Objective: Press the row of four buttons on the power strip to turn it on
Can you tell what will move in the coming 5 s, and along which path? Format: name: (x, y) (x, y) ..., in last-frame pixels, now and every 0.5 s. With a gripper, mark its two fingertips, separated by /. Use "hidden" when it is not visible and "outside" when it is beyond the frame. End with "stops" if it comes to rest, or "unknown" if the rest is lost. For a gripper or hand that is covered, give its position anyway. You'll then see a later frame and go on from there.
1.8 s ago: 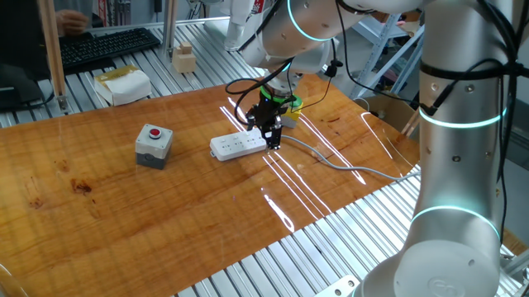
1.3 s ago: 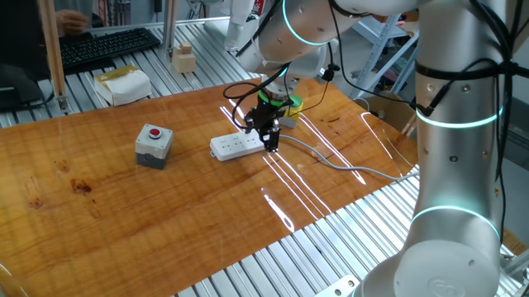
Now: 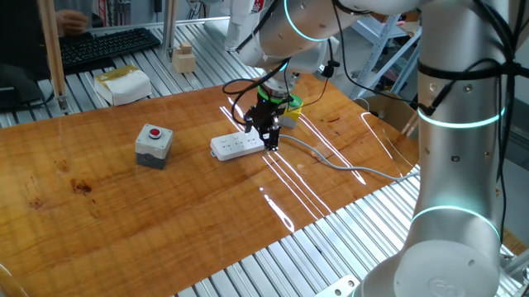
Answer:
gripper: (247, 132)/(265, 154) (244, 135)/(261, 157) (241, 136)/(258, 158) (240, 136)/(256, 158) (238, 136)/(255, 158) (237, 136)/(254, 159) (236, 137)/(252, 159) (235, 138)/(251, 161) (235, 140)/(251, 163) (236, 139)/(253, 162) (240, 136)/(255, 160)

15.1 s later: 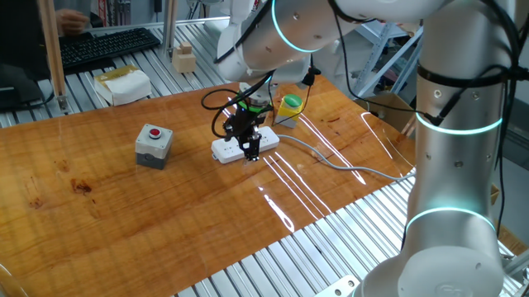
gripper: (227, 141)/(245, 164) (226, 142)/(244, 165) (225, 142)/(243, 165) (222, 144)/(240, 167) (221, 145)/(239, 168) (223, 145)/(241, 168) (225, 144)/(243, 167) (227, 141)/(246, 163) (228, 139)/(250, 160) (229, 140)/(258, 155) (236, 145)/(260, 150)

